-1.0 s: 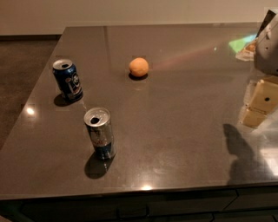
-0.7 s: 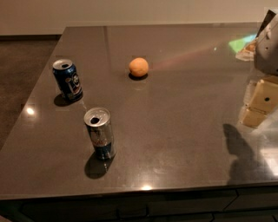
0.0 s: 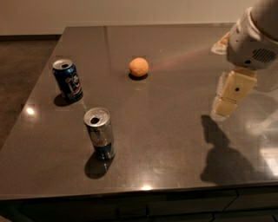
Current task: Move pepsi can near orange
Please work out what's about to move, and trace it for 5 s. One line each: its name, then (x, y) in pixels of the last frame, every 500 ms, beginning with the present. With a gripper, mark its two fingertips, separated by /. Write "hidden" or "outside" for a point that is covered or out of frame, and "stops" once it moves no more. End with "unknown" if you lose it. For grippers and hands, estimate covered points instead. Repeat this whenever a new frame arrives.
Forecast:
robot gripper: (217, 119)/(215, 104) (188, 113)/(187, 98) (159, 107)/(159, 93) (132, 100)/(132, 87) (107, 93)/(109, 81) (82, 91)/(86, 77) (56, 95)/(62, 80) (57, 95)/(63, 79) (58, 93)/(64, 78) (59, 91)/(65, 77) (59, 87)/(64, 74)

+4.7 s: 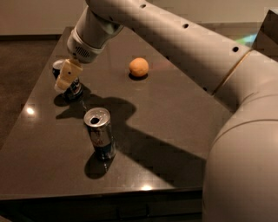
blue pepsi can: (68, 81) (67, 80) (66, 78) (74, 71) (84, 67) (93, 64) (99, 63) (106, 60) (110, 59) (114, 61) (116, 62)
robot gripper: (59, 91)/(65, 77) (59, 85)/(64, 73) (58, 82)/(63, 70) (66, 75)/(70, 64) (76, 70)/(80, 60) (86, 67)/(89, 57) (93, 65)/(96, 55) (99, 62)/(102, 52) (103, 61)/(106, 51) (108, 62)/(110, 53) (110, 64)/(113, 54)

